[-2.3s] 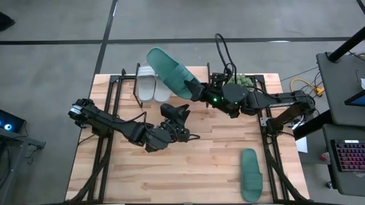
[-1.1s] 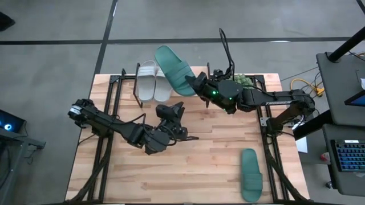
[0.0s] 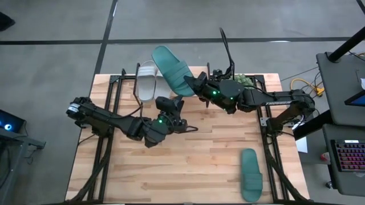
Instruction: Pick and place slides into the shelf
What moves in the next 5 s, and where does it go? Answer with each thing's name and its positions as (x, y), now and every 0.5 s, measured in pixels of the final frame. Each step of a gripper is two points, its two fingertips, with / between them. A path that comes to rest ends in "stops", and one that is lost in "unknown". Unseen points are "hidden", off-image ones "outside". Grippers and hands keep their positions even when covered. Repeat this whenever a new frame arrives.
robot's left gripper: (181, 95)/(183, 100) (183, 90)/(184, 95) (184, 89)/(185, 95) (185, 89)/(187, 94) (186, 89)/(187, 93) (186, 90)/(186, 90) stops

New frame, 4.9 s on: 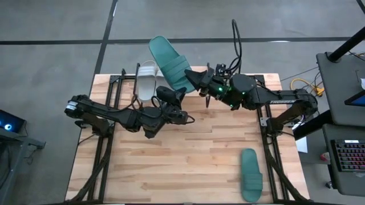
green slide sandal: (172, 65) (172, 70) (173, 75) (173, 80) (179, 87) (182, 86) (183, 82) stops
robot's left gripper: (185, 88)/(185, 88) (184, 87)/(184, 87) (184, 91)/(184, 92) (178, 101)/(179, 101) (181, 108)/(181, 109) (184, 104)/(184, 104) (186, 97)/(186, 98) (184, 98)/(184, 98) (187, 100)/(187, 101) (188, 96)/(188, 96) (187, 96)/(187, 96)
robot's right gripper: (185, 70)/(186, 73) (184, 81)/(185, 83) (194, 82)/(194, 83) (195, 86)/(196, 86) (193, 88)/(193, 88) (191, 89)/(191, 89) (191, 89)/(191, 89) (185, 91)/(186, 92) (183, 92)/(183, 93) stops

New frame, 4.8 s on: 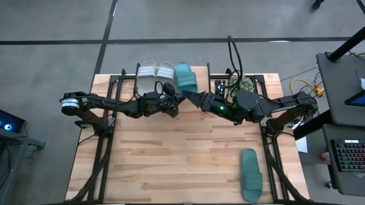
green slide sandal: (186, 81) (186, 83) (184, 83) (183, 82) (180, 81) (177, 80) stops
white slide sandal: (147, 81) (147, 81) (146, 81) (145, 81) (143, 81) (140, 80) stops
white slide sandal: (165, 82) (165, 82) (164, 82) (163, 82) (161, 81) (159, 81) stops
wooden shelf with black frame: (172, 84) (172, 84) (172, 84) (171, 84) (169, 84) (166, 84) stops
robot's left gripper: (187, 95)/(187, 95) (186, 96)/(186, 96) (184, 98)/(184, 99) (183, 97)/(183, 98) (181, 96)/(181, 97) (177, 95)/(177, 96) (176, 94)/(176, 95) (175, 92)/(175, 95) (174, 94)/(174, 97) stops

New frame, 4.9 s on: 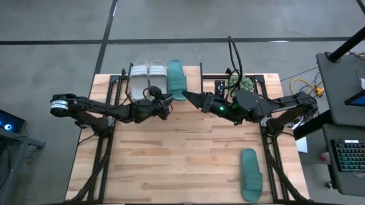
robot's left gripper: (172, 94)/(173, 98) (169, 97)/(171, 101) (159, 91)/(161, 95) (145, 88)/(149, 92) (149, 88)/(154, 92) (150, 93)/(155, 97) (148, 97)/(153, 102) (144, 94)/(149, 99) (144, 96)/(149, 101) stops
robot's right gripper: (182, 92)/(183, 92) (182, 95)/(183, 94) (182, 94)/(184, 93) (189, 98)/(192, 96) (196, 100)/(200, 97) (198, 96)/(201, 94) (191, 83)/(191, 83) (190, 84)/(190, 84) (191, 80)/(191, 80) (186, 76)/(186, 76) (181, 72)/(181, 72)

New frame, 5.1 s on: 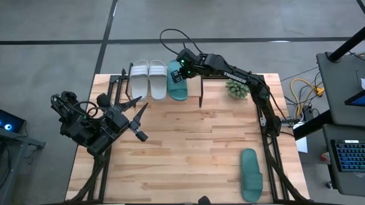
robot's right gripper: (181, 73)/(181, 73) (182, 75)/(182, 75) (181, 76)/(181, 76) (180, 81)/(180, 81) (179, 83)/(179, 83) (181, 80)/(181, 80) (188, 76)/(188, 76) (189, 82)/(189, 82) (189, 86)/(189, 86) (183, 86)/(183, 86) (182, 87)/(182, 87)

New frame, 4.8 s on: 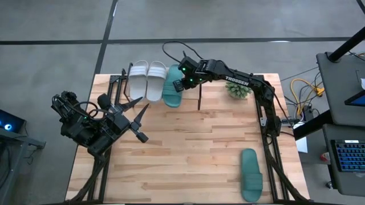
robot's left gripper: (143, 97)/(148, 102) (143, 97)/(148, 102) (147, 102)/(152, 107) (151, 106)/(156, 110) (152, 104)/(156, 108) (152, 104)/(156, 108) (159, 108)/(163, 113) (175, 120)/(178, 125) (184, 115)/(188, 120) (202, 125)/(204, 130) (211, 135)/(213, 139)
robot's right gripper: (183, 87)/(183, 87) (185, 87)/(185, 87) (190, 79)/(190, 79) (193, 82)/(193, 82) (199, 101)/(199, 101) (207, 116)/(207, 116) (211, 122)/(211, 122) (218, 125)/(218, 125) (219, 127)/(219, 127) (218, 120)/(218, 120) (220, 105)/(220, 105)

